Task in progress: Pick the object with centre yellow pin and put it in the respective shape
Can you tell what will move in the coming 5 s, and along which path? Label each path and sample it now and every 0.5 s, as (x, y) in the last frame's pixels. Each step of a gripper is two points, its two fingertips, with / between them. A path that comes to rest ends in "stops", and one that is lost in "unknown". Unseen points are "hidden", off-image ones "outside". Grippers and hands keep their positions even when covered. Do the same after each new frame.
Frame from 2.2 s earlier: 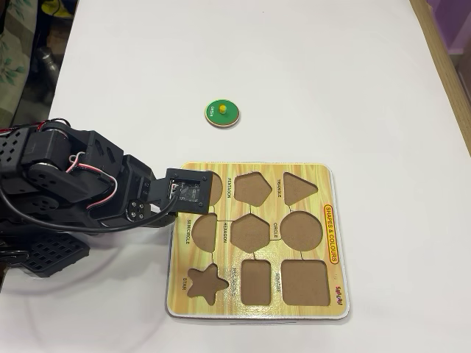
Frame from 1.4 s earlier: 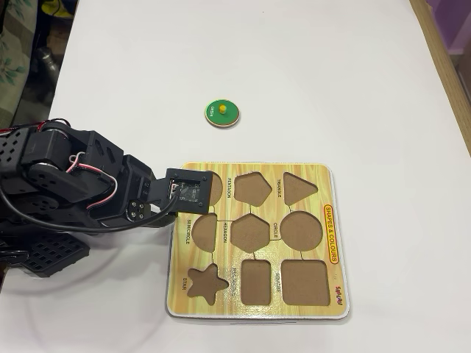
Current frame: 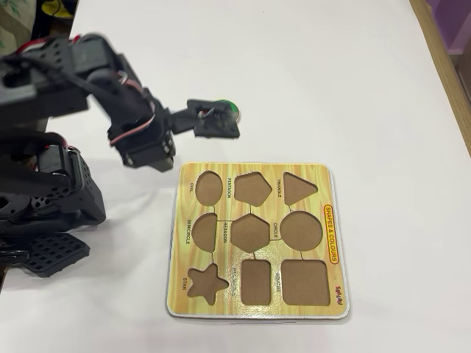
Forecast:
black robot gripper: (169, 165)/(168, 170) (181, 114)/(182, 118) (196, 100)/(198, 104) (208, 99)/(210, 103) (214, 106)/(216, 110) (220, 111)/(222, 115) (213, 109)/(216, 113) (223, 104)/(225, 107) (223, 104)/(227, 110) (223, 104)/(230, 112) (222, 107)/(229, 114)

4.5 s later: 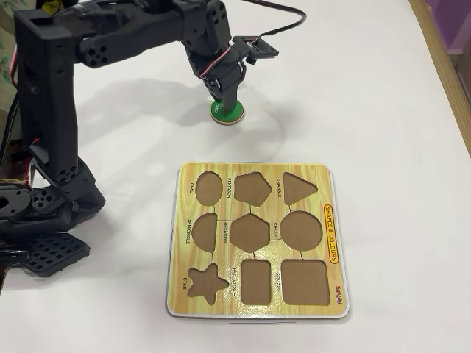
green disc with yellow pin: (227, 111) (227, 111) (227, 111) (227, 111) (225, 110) (242, 121) (260, 155) (279, 188) (298, 218) (302, 228) (304, 229)
black robot gripper: (223, 104)/(230, 112) (222, 107)/(229, 114) (223, 107)/(231, 114) (223, 107)/(233, 114) (223, 106)/(230, 111) (239, 117)/(247, 122) (258, 150)/(266, 156) (278, 183)/(287, 187) (298, 213)/(308, 218) (302, 223)/(312, 228) (304, 224)/(314, 228)

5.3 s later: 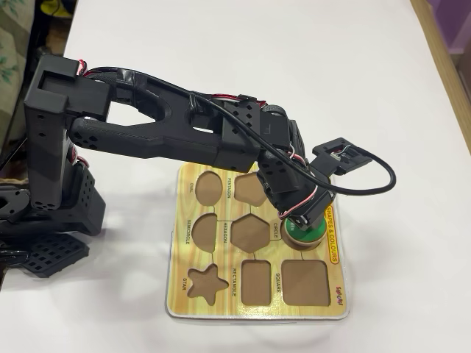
black robot gripper: (305, 224)/(315, 228) (301, 225)/(311, 230) (300, 225)/(321, 240) (299, 204)/(322, 222) (277, 173)/(295, 198) (234, 169)/(239, 202) (216, 170)/(215, 205) (200, 189)/(198, 223) (178, 205)/(175, 232) (176, 207)/(175, 220) (175, 208)/(175, 215)

